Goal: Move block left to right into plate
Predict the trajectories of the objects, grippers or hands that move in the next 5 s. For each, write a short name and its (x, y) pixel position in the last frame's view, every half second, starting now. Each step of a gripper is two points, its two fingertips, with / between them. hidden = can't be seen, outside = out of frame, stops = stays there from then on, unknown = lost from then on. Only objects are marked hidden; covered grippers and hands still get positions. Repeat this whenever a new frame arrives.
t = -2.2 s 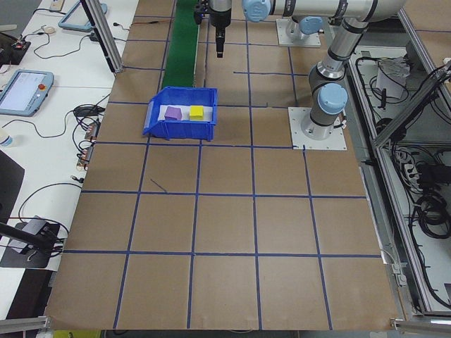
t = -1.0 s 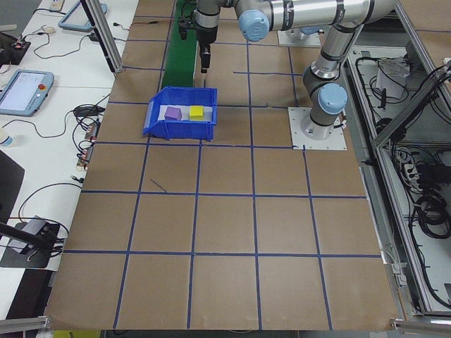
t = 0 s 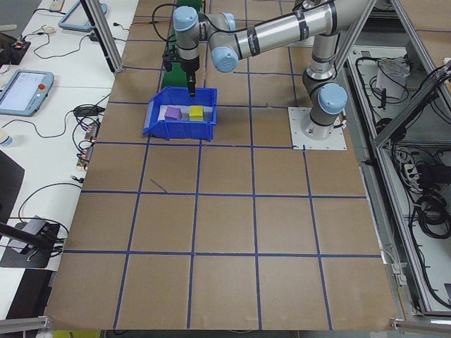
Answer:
yellow block: (197, 113) (197, 113) (197, 113) (197, 113) (197, 113) (197, 113) (194, 112) (191, 97) (187, 75) (184, 57) (182, 63)
robot's left gripper: (192, 95)/(192, 80) (190, 105)/(190, 90) (194, 112)/(195, 97) (192, 115)/(194, 101) (193, 117)/(195, 103) (193, 116)/(194, 109) (193, 115)/(193, 110) (185, 93)/(186, 88) (182, 57)/(183, 52) (183, 55)/(185, 50) (180, 66)/(182, 59)

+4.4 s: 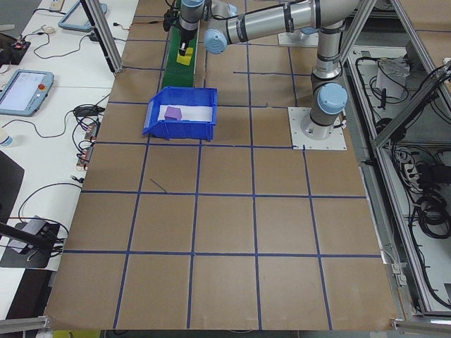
yellow block: (185, 56) (182, 62) (180, 67) (178, 70) (179, 66) (179, 61) (180, 57) (180, 53) (181, 50) (182, 46) (182, 42)
purple block: (173, 115) (173, 115) (173, 115) (173, 115) (173, 115) (173, 115) (173, 115) (173, 115) (169, 105) (165, 90) (164, 70)
robot's left gripper: (183, 54)/(184, 48) (181, 64)/(183, 58) (176, 72)/(180, 59) (170, 70)/(174, 57) (164, 85)/(166, 71) (162, 105)/(165, 91) (166, 114)/(169, 100) (169, 116)/(171, 108) (169, 114)/(171, 110) (160, 90)/(161, 86) (160, 69)/(161, 65)
robot's right gripper: outside outside outside outside outside outside outside outside outside (190, 1)/outside (194, 8)/(195, 7)

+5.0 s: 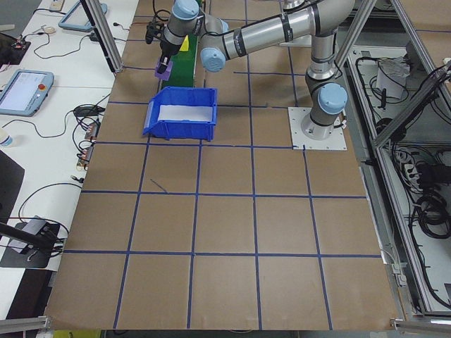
yellow block: (182, 42) hidden hidden hidden hidden hidden (185, 20) (186, 17) (186, 13) (186, 10) (187, 8)
purple block: (163, 70) (167, 72) (171, 75) (175, 76) (176, 75) (176, 70) (176, 66) (177, 61) (178, 57) (179, 53) (179, 49)
robot's left gripper: (160, 69)/(161, 65) (162, 71)/(163, 67) (168, 75)/(169, 71) (171, 79)/(173, 65) (172, 77)/(175, 62) (182, 69)/(184, 55) (207, 58)/(207, 44) (209, 61)/(208, 47) (208, 65)/(206, 50) stops

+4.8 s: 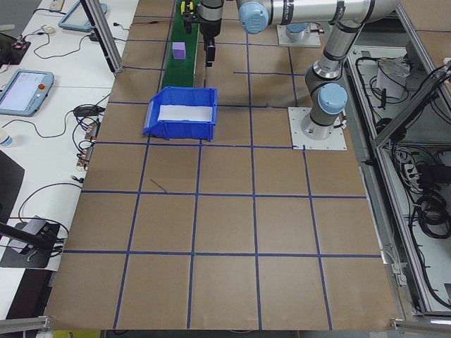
purple block: (179, 50) (180, 46) (180, 43) (181, 39) (181, 35) (182, 31) (183, 28) (183, 24) (184, 21) (184, 18) (184, 14)
robot's right gripper: (188, 13)/(190, 10) (191, 12)/(191, 11) outside outside outside outside outside outside outside outside outside

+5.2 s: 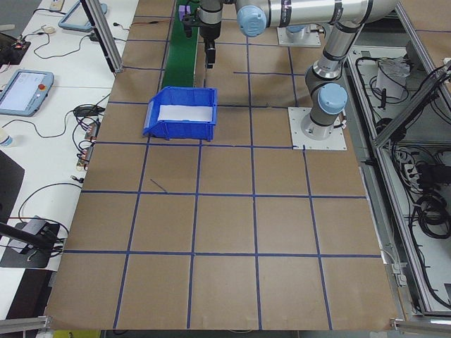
robot's left gripper: (209, 67)/(207, 52) (208, 66)/(206, 51) (208, 64)/(206, 49) (208, 63)/(206, 48) (212, 61)/(209, 46) (219, 57)/(216, 42) (227, 54)/(224, 40) (228, 54)/(225, 39) (227, 56)/(224, 42) (223, 60)/(220, 45) (217, 63)/(214, 48)
robot's right gripper: (187, 1)/outside (185, 3)/outside (185, 9)/(186, 5) (186, 12)/(186, 10) outside outside outside outside outside outside outside

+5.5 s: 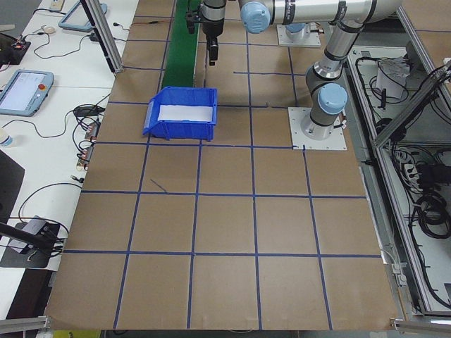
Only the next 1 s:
robot's left gripper: (212, 65)/(209, 50) (214, 57)/(213, 43) (214, 56)/(214, 42)

